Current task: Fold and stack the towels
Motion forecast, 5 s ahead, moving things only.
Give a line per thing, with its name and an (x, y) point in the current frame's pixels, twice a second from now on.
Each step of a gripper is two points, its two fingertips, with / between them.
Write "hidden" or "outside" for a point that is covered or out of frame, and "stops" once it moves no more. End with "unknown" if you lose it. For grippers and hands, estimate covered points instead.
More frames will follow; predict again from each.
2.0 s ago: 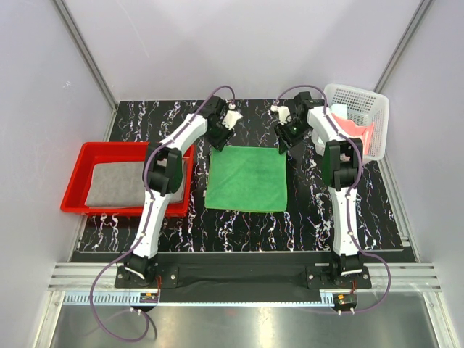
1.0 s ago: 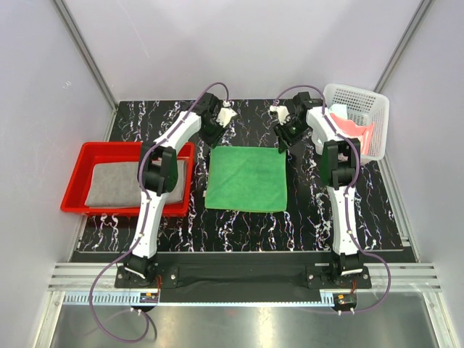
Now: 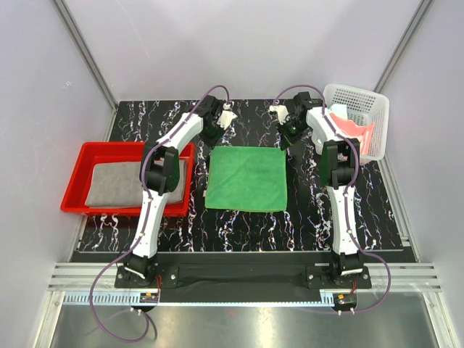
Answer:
robot's left gripper: (212, 148)/(212, 148) (209, 145)/(215, 150) (203, 136)/(210, 140) (209, 139)/(216, 144) (212, 146)/(215, 148) (213, 143)/(213, 143) (207, 105)/(207, 105) (209, 129)/(209, 129) (212, 153)/(212, 153) (213, 146)/(213, 146) (210, 153)/(210, 153)
robot's right gripper: (282, 150)/(282, 150) (281, 150)/(281, 150) (281, 150)/(281, 150) (281, 150)/(281, 150) (281, 150)/(281, 150) (282, 139)/(282, 139) (292, 107)/(292, 107) (310, 130)/(310, 130) (290, 153)/(290, 153) (284, 149)/(284, 149) (292, 155)/(292, 155)

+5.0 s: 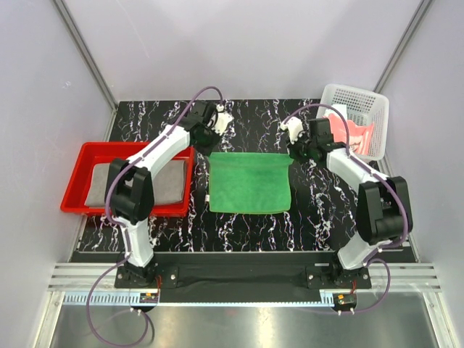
green towel: (250, 183) (249, 193) (249, 194) (249, 195) (250, 195) (251, 194) (253, 194) (253, 194) (252, 194) (252, 195) (247, 196)
robot's left gripper: (210, 153)/(210, 153) (206, 183)/(206, 183) (206, 196)/(208, 197) (207, 194)/(213, 198) (209, 204)/(216, 206) (205, 190)/(215, 192) (202, 189)/(212, 189) (208, 188)/(218, 188) (207, 196)/(218, 195) (215, 196)/(218, 196) (212, 197)/(212, 197)
robot's right gripper: (292, 155)/(292, 155) (291, 180)/(291, 180) (289, 198)/(289, 198) (285, 193)/(290, 189) (287, 202)/(287, 202) (288, 191)/(288, 191) (289, 182)/(289, 182) (283, 180)/(283, 180) (276, 204)/(276, 204) (278, 193)/(278, 193) (281, 185)/(281, 185)

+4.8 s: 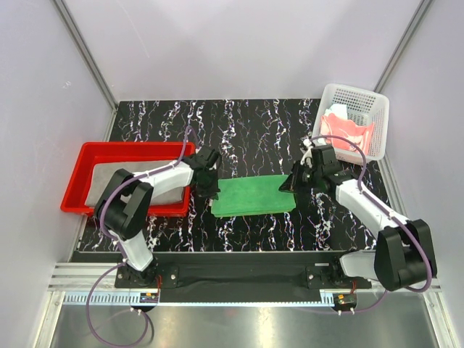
green towel: (253, 196) (234, 195) (229, 195) (226, 194) (230, 194) (240, 194) (251, 194) (251, 194) (248, 194) (226, 191) (187, 184)
robot's left gripper: (216, 198)/(217, 198) (200, 186)/(200, 186) (190, 188)/(197, 188) (177, 179)/(187, 179) (174, 162)/(186, 162) (195, 171)/(207, 171) (209, 190)/(221, 190) (209, 196)/(220, 195) (217, 197)/(218, 197) (203, 182)/(204, 182) (153, 171)/(153, 171)
robot's right gripper: (280, 189)/(280, 189) (283, 181)/(283, 181) (280, 181)/(280, 181) (264, 195)/(270, 197) (261, 196)/(261, 196) (283, 198)/(283, 198) (285, 195)/(294, 197) (287, 185)/(297, 187) (289, 182)/(300, 184) (289, 181)/(300, 183) (282, 175)/(292, 177)

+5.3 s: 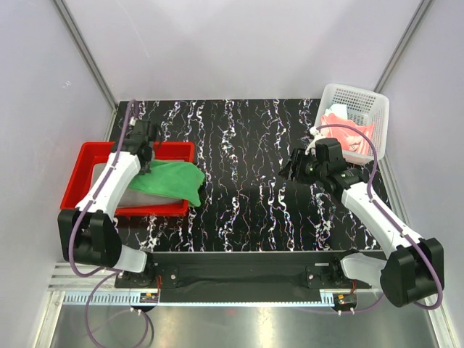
green towel: (165, 181) (146, 185) (143, 186) (141, 186) stops
pink rabbit towel: (348, 134) (348, 134) (348, 134) (348, 134) (348, 134) (349, 131) (353, 122) (357, 113) (330, 125) (316, 132) (354, 111)
pale mint towel: (336, 123) (336, 123) (336, 123) (336, 123) (336, 123) (337, 124) (340, 126) (342, 129) (316, 150) (301, 160) (340, 120)
robot's left gripper: (131, 173)/(132, 173) (96, 180)/(108, 179) (107, 157)/(123, 152) (172, 187)/(180, 186) (173, 200)/(182, 199) (181, 159)/(193, 158) (203, 165)/(220, 169) (194, 162)/(214, 165) (187, 158)/(209, 159) (183, 164)/(206, 165) (184, 161)/(207, 164)
robot's right gripper: (280, 174)/(290, 175) (281, 173)/(292, 174) (278, 155)/(298, 159) (280, 153)/(302, 157) (280, 156)/(301, 159) (299, 135)/(322, 141) (339, 127)/(355, 133) (357, 110)/(357, 110) (296, 134)/(296, 134) (323, 102)/(323, 102) (351, 101)/(351, 101)

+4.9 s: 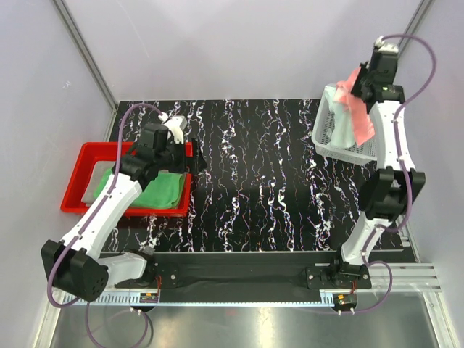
pink rabbit towel: (357, 106) (343, 130) (344, 119) (339, 113) (303, 161) (267, 210) (258, 221) (259, 221) (263, 220) (269, 220) (271, 220)
pale mint towel: (341, 119) (336, 125) (338, 130) (341, 136) (341, 132) (341, 128) stops
robot's left gripper: (184, 163)/(206, 165) (186, 160)/(209, 163) (186, 160)/(209, 163) (186, 160)/(209, 163) (184, 153)/(207, 154) (176, 151)/(199, 153) (199, 176)/(217, 180) (194, 179)/(213, 182) (207, 186)/(219, 188) (215, 194)/(227, 194) (222, 191)/(229, 190)
robot's right gripper: (358, 89)/(358, 89) (344, 119)/(344, 119) (345, 113)/(345, 113) (363, 78)/(363, 78) (336, 76)/(336, 76) (271, 204)/(274, 205) (270, 174)/(277, 175) (249, 187)/(257, 187) (276, 188)/(276, 188) (281, 189)/(281, 189) (281, 190)/(281, 190)

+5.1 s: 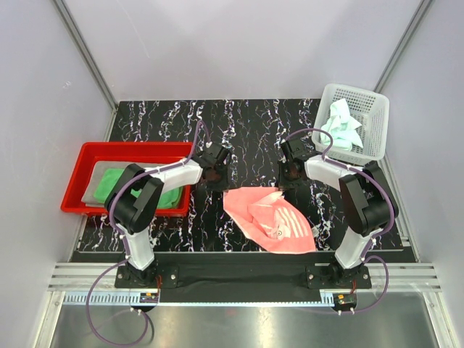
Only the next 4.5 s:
pink rabbit towel: (271, 220) (270, 217) (263, 156) (268, 174) (263, 174) (256, 168) (250, 168) (250, 172) stops
robot's left gripper: (224, 191)/(228, 191) (223, 187)/(223, 187) (214, 110)/(214, 110) (220, 134)/(220, 134) (223, 115)/(223, 115) (226, 111)/(226, 111) (221, 140)/(221, 140) (220, 163)/(220, 163) (213, 175)/(219, 178) (219, 180)/(226, 182)
robot's right gripper: (281, 190)/(281, 190) (277, 175)/(277, 175) (300, 101)/(300, 101) (323, 136)/(323, 136) (295, 110)/(295, 110) (286, 111)/(286, 111) (283, 142)/(283, 142) (283, 168)/(283, 168) (277, 191)/(280, 186) (276, 171)/(281, 172)

